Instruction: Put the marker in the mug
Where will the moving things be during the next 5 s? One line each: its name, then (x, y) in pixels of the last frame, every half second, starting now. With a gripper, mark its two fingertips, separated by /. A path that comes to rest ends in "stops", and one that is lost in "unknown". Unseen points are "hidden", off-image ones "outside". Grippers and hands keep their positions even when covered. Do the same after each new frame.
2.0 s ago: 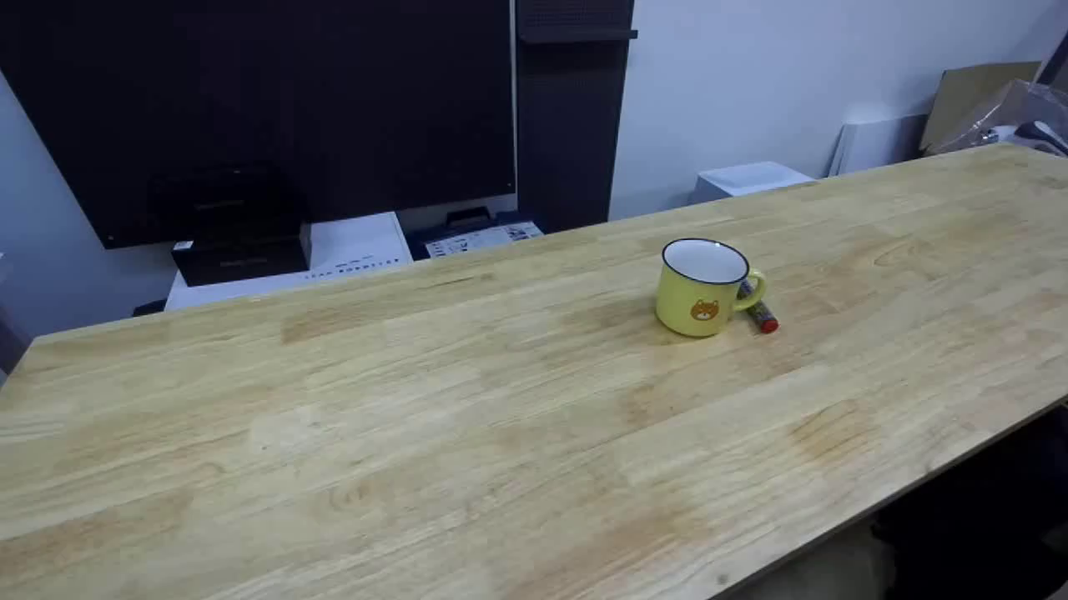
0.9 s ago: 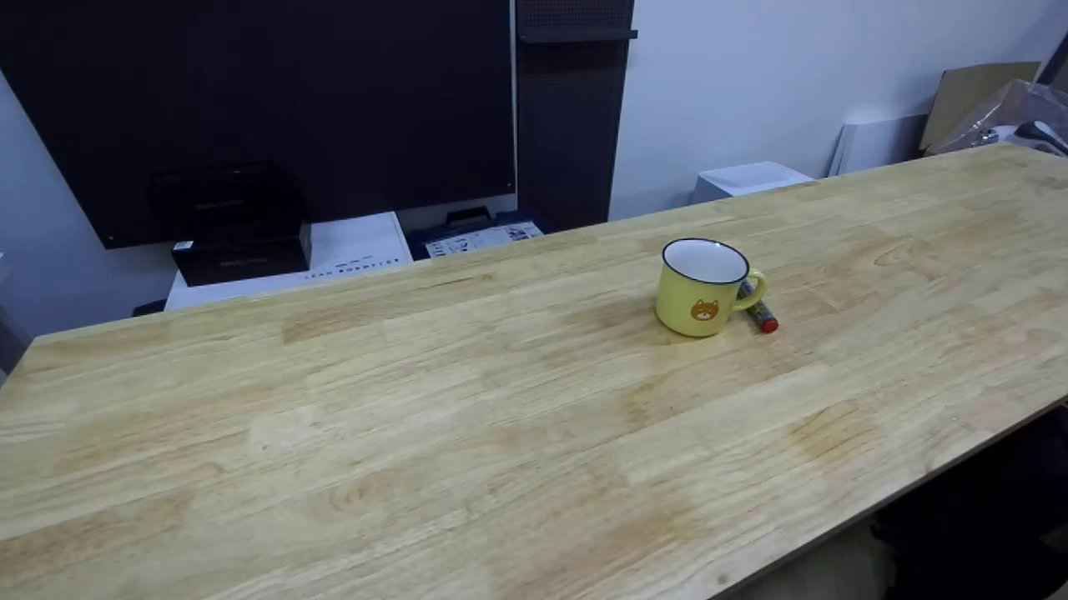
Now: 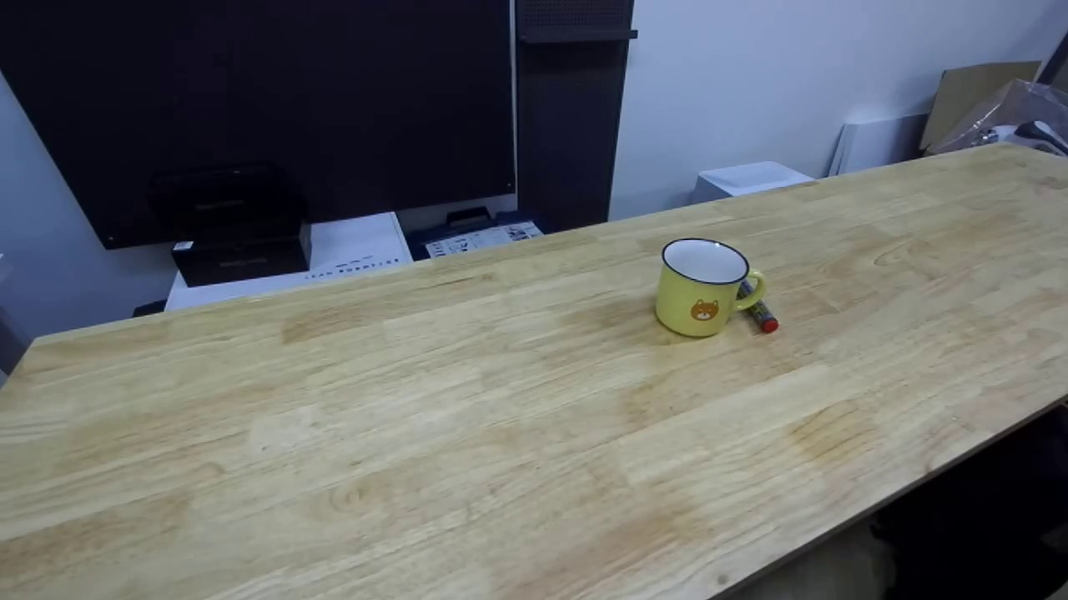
gripper: outside outside (916, 42)/(833, 54) (884, 73)/(805, 85) (831, 131)/(759, 127) (827, 177)/(756, 173) (822, 200)/(751, 195) (820, 237)/(750, 233) (804, 263)/(738, 256) (780, 278)/(719, 272) (754, 286)/(725, 283)

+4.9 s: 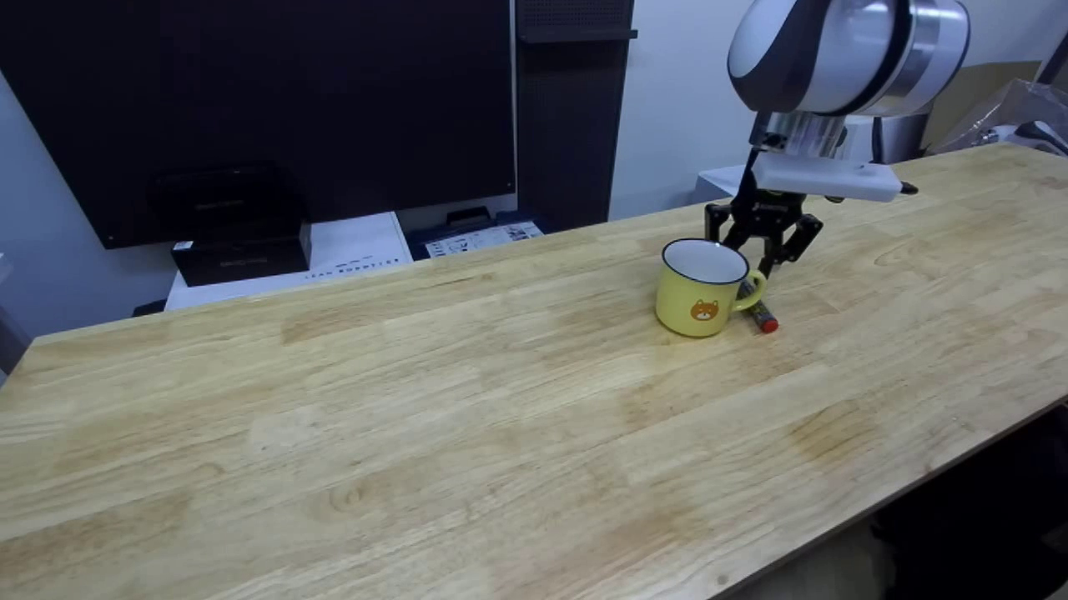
marker with red cap: (748, 298) (745, 295) (749, 265) (739, 188) (728, 123) (718, 130) (694, 134) (660, 143) (663, 158) (682, 177) (694, 207)
gripper: (760, 286)/(722, 282) (747, 287)/(733, 286) (753, 253)/(739, 252) (753, 159)/(739, 160) (727, 87)/(712, 90) (712, 100)/(696, 103) (692, 101)/(677, 105) (652, 107)/(636, 111) (663, 128)/(646, 131) (684, 133)/(667, 136) (697, 177)/(682, 180)

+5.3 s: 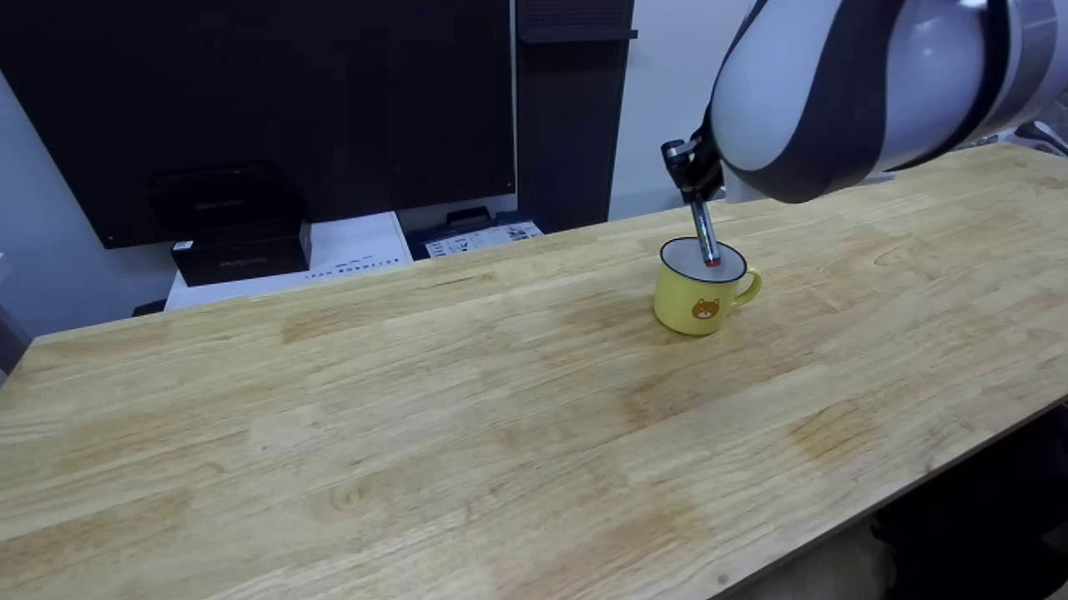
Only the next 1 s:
marker with red cap: (701, 223) (694, 260) (691, 260)
gripper: (702, 194)/(687, 196) (714, 200)/(673, 207) (723, 190)/(661, 200)

